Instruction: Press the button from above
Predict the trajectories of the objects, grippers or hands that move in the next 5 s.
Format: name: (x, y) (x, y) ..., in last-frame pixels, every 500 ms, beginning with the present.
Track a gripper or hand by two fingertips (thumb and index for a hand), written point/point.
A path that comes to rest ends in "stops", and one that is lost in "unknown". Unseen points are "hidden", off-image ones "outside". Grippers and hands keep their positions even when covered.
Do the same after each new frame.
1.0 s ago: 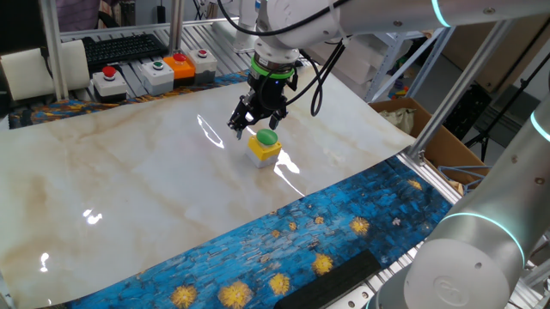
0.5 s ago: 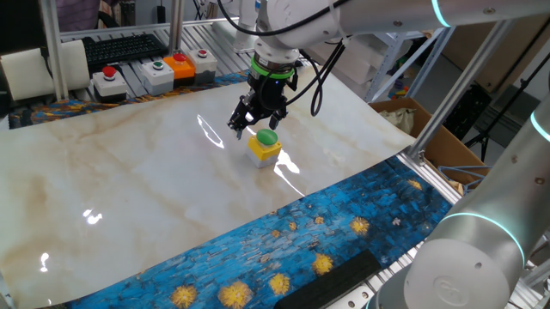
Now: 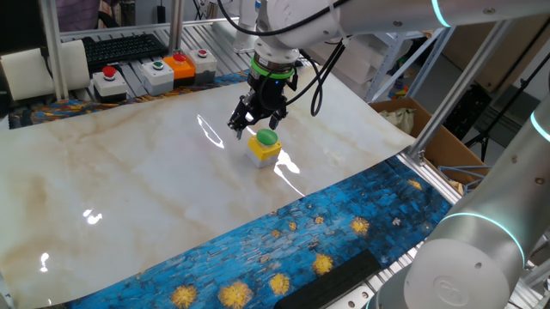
gripper: (237, 138)/(270, 129) (236, 138)/(269, 130) (242, 138)/(262, 137) (251, 138)/(252, 138) (252, 138)/(252, 138) (255, 138)/(255, 138) (257, 132)/(257, 132) (260, 128)/(260, 128) (265, 124)/(265, 124) (270, 120)/(270, 120) (272, 117)/(272, 117)

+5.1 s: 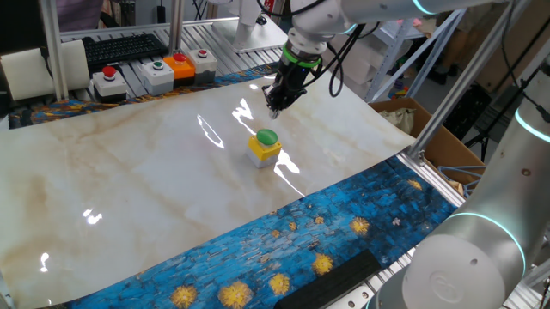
white foam sheet: (46, 70) (46, 70) (46, 70) (46, 70) (46, 70) (46, 70) (46, 70) (46, 70) (47, 69) (55, 63) (64, 66)
human hand: outside outside outside outside outside outside outside outside outside (91, 34)/(89, 42) (102, 38)/(102, 46)
gripper: (271, 118)/(271, 118) (269, 122)/(269, 122) (268, 130)/(268, 130) (267, 135)/(267, 135) (270, 125)/(270, 125) (274, 119)/(274, 119) (274, 121)/(274, 121) (272, 123)/(272, 123) stops

